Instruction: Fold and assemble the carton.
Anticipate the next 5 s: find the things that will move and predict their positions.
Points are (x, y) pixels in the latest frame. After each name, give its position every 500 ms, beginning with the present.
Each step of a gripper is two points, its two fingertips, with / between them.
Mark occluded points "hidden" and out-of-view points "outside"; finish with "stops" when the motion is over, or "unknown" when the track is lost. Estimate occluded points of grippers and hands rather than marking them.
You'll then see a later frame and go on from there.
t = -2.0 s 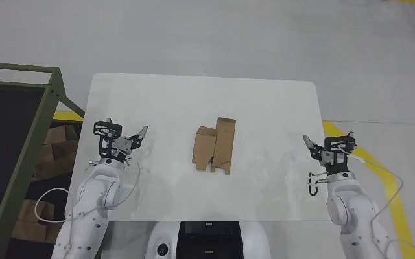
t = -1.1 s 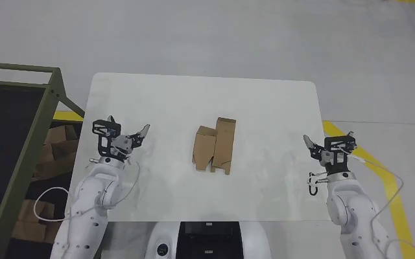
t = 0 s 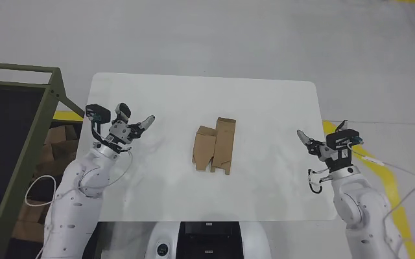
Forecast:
robot's left gripper: (126, 105)/(155, 119) (141, 107)/(166, 126) (147, 110)/(170, 130) (149, 112)/(169, 131) (154, 117)/(172, 137) (154, 118)/(171, 136) (154, 117)/(171, 136) (149, 114)/(167, 132) (150, 114)/(168, 133) (169, 127)/(183, 143) (169, 127)/(184, 143)
robot's right gripper: (295, 132)/(337, 120) (294, 130)/(336, 115) (293, 131)/(334, 116) (297, 131)/(336, 116) (297, 131)/(336, 116) (297, 131)/(336, 116) (297, 131)/(336, 116) (297, 131)/(336, 116) (297, 131)/(336, 116) (296, 143)/(335, 122) (298, 144)/(337, 123)

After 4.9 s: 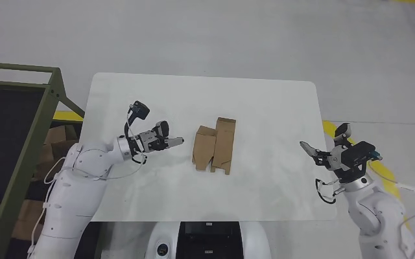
robot's left gripper: (168, 126)/(183, 142) (176, 134)/(192, 151) (177, 134)/(193, 150) (184, 137)/(199, 153) (187, 140)/(201, 153) (187, 140)/(202, 152) (190, 140)/(204, 150) (193, 143)/(207, 149) (199, 144)/(208, 146) (204, 144)/(205, 144) (202, 138)/(203, 138)

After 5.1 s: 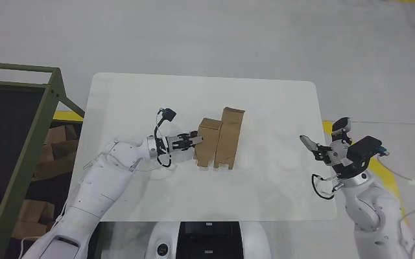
brown cardboard carton: (220, 140) (219, 134) (209, 126) (204, 123) (205, 124) (203, 124) (204, 124) (207, 124) (208, 125) (207, 126) (207, 131)
robot's left gripper: (202, 138)/(203, 138) (203, 135)/(203, 135) (189, 128)/(189, 128) (185, 128)/(185, 128) (184, 129)/(184, 130) (189, 132)/(189, 132) (185, 129)/(185, 129) (188, 130)/(187, 130) (189, 130)/(189, 130) (188, 128)/(188, 129) (175, 115)/(168, 124)
robot's right gripper: (298, 138)/(336, 117) (299, 136)/(336, 116) (278, 131)/(305, 113) (270, 129)/(291, 112) (260, 120)/(267, 104) (237, 125)/(248, 105) (229, 138)/(238, 116) (226, 138)/(227, 121) (218, 130)/(219, 124) (217, 127)/(217, 127) (218, 134)/(218, 133)

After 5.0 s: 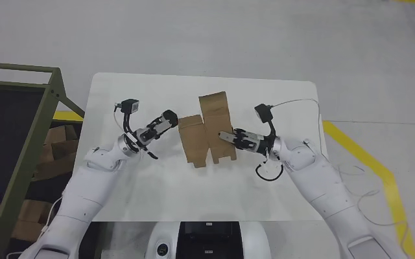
brown cardboard carton: (207, 131) (205, 139) (202, 146) (201, 148) (199, 148) (200, 148) (200, 148) (200, 143) (200, 137) (200, 131) (198, 125)
robot's left gripper: (175, 115)/(168, 124) (176, 115)/(167, 128) (182, 107)/(173, 122) (191, 110)/(183, 128) (196, 114)/(192, 124) (197, 118)/(196, 124) (197, 120)/(197, 120) (192, 117)/(192, 117) (193, 116)/(193, 116) (196, 112)/(196, 112) (187, 100)/(187, 100)
robot's right gripper: (218, 134)/(218, 133) (217, 141)/(217, 141) (212, 146)/(212, 146) (210, 148)/(210, 148) (209, 148)/(209, 148) (209, 147)/(209, 147) (209, 147)/(209, 147) (221, 141)/(224, 125) (226, 144)/(237, 118) (223, 151)/(235, 118) (225, 176)/(224, 137)

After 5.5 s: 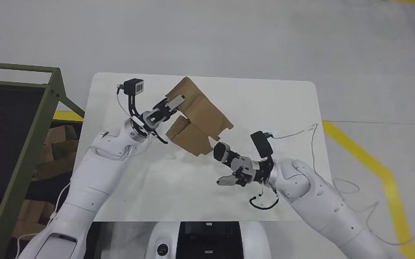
brown cardboard carton: (197, 119) (196, 118) (197, 114) (198, 115) (200, 116) (200, 118) (201, 120) (202, 123) (203, 122) stops
robot's right gripper: (219, 184)/(212, 149) (218, 182)/(214, 150) (216, 187)/(214, 150) (216, 173)/(216, 146) (212, 165)/(212, 148) (211, 161)/(211, 149) (212, 154)/(212, 153) (218, 151)/(218, 151) (227, 148)/(227, 148) (233, 145)/(233, 144) (233, 144)/(233, 144)

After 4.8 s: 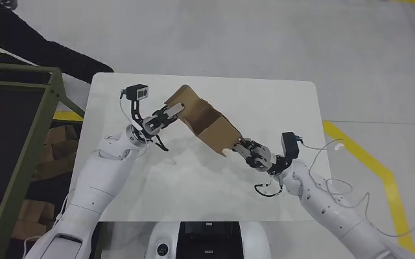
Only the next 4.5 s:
brown cardboard carton: (206, 121) (206, 121) (207, 120) (218, 119) (207, 131) (207, 136) (207, 140) (204, 150) (204, 153) (204, 156)
robot's left gripper: (184, 104)/(184, 104) (185, 104)/(184, 105) (185, 102)/(178, 106) (175, 102)/(164, 108) (168, 102)/(156, 114) (159, 100)/(145, 116) (162, 99)/(151, 116) (172, 105)/(164, 130) (163, 105)/(150, 131) (163, 105)/(150, 132)
robot's right gripper: (234, 144)/(234, 144) (233, 145)/(233, 144) (234, 145)/(234, 145) (233, 148)/(233, 148) (229, 159)/(228, 158) (237, 159)/(237, 159) (233, 163)/(233, 163) (226, 174)/(225, 173) stops

